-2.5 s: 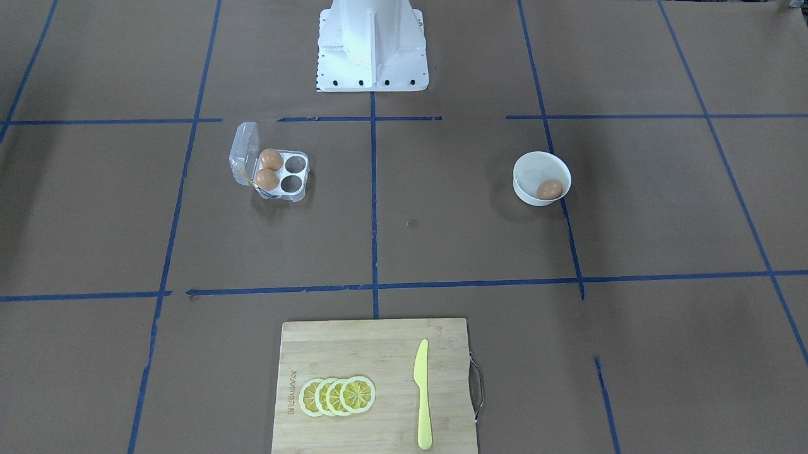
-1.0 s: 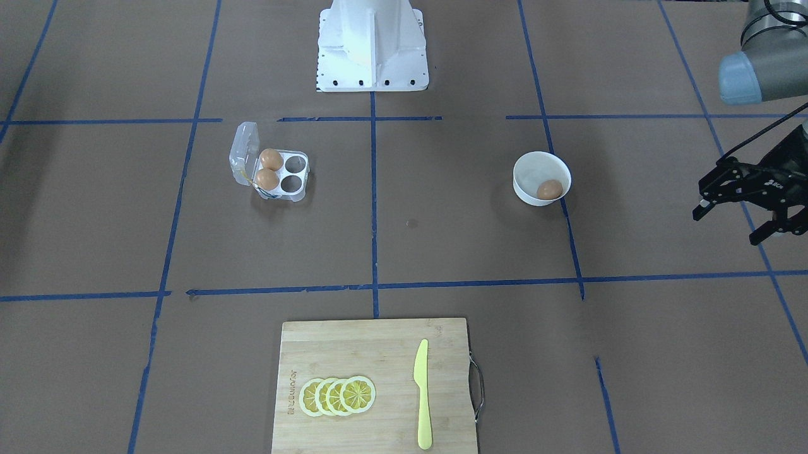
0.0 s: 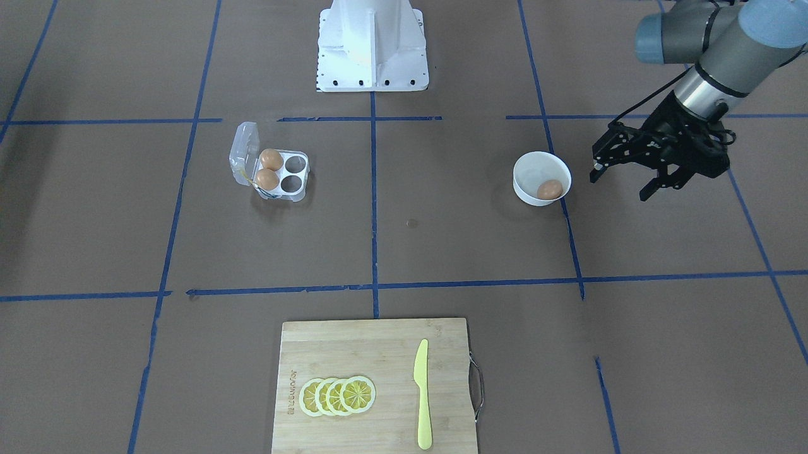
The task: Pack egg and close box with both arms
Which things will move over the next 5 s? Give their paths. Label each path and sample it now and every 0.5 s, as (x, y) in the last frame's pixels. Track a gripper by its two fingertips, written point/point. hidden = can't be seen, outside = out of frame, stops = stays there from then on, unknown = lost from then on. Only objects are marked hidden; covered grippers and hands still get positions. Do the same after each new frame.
robot's left gripper: (644, 198)/(597, 181) (597, 192)/(553, 175) (576, 188)/(537, 173) (572, 188)/(536, 175) (565, 188)/(533, 177) (563, 188)/(532, 177) (560, 186)/(529, 175) (559, 186)/(528, 176) (557, 187)/(526, 176) stops

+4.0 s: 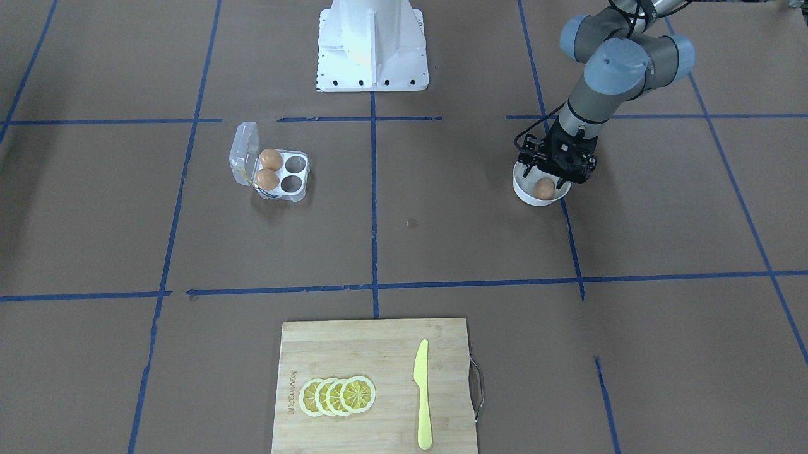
brown egg: (544, 188) (542, 188) (539, 188) (538, 188) (539, 187) (540, 187) (542, 183) (545, 177) (547, 170) (504, 170) (449, 171)
robot's left gripper: (557, 187)/(527, 176) (552, 190)/(522, 179) (552, 190)/(524, 180) (551, 191)/(527, 183) (548, 190)/(528, 184) (548, 190)/(529, 183) (551, 187)/(531, 181) (559, 178)/(539, 171) (559, 172)/(539, 164) (550, 180)/(528, 171) (484, 179)/(461, 172)

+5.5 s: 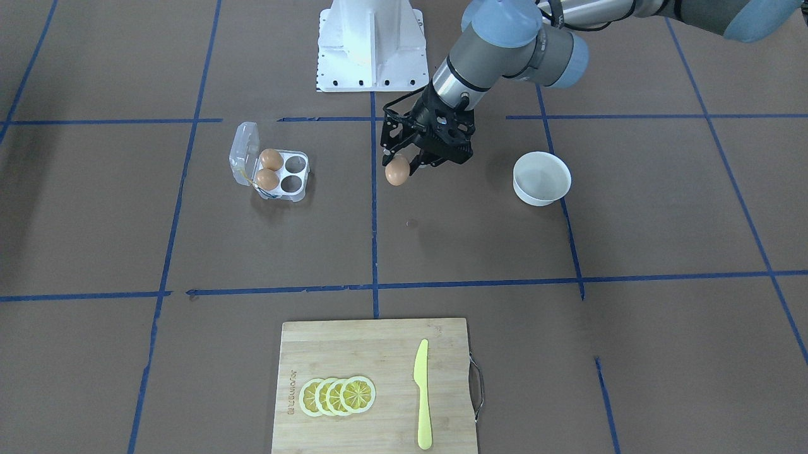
brown egg: (396, 172) (336, 159) (309, 156) (299, 159) (290, 163) (287, 167) (288, 173) stops
robot's left gripper: (407, 172)/(385, 164) (345, 159)/(324, 150) (304, 161)/(283, 152) (297, 163)/(276, 154) (298, 164)/(278, 155) (305, 167)/(276, 154) (307, 167)/(272, 150) (318, 172)/(275, 151) (361, 172)/(315, 150) (434, 176)/(385, 156) (498, 186)/(443, 168)
robot's right gripper: outside outside outside outside outside outside outside outside outside (12, 178)/outside (94, 173)/(54, 177)

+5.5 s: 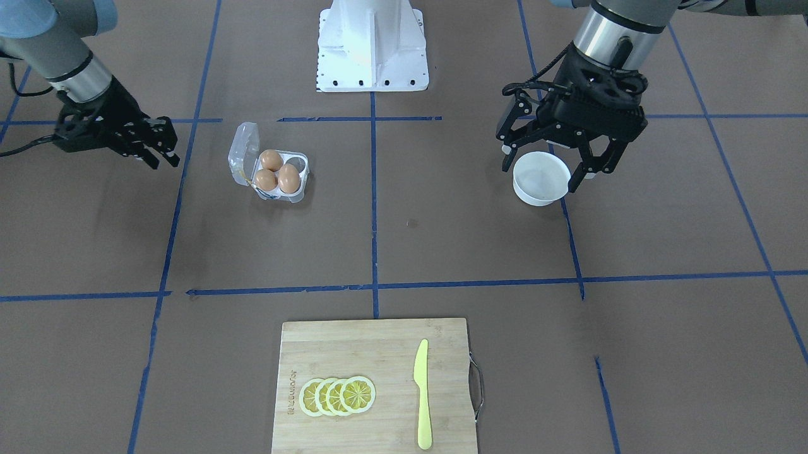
robot's left gripper: (568, 188)/(508, 169) (578, 184)/(516, 163) (578, 183)/(517, 162) (580, 183)/(518, 162) (595, 187)/(533, 167) (679, 201)/(615, 187) outside/(772, 203) outside outside outside outside
robot's right gripper: (176, 165)/(156, 167) (220, 158)/(220, 158) (241, 156)/(241, 156) (285, 152)/(285, 152) (336, 131)/(336, 131) (356, 122)/(350, 124) (342, 133)/(303, 142) (237, 174)/(181, 182) (42, 200)/outside outside outside

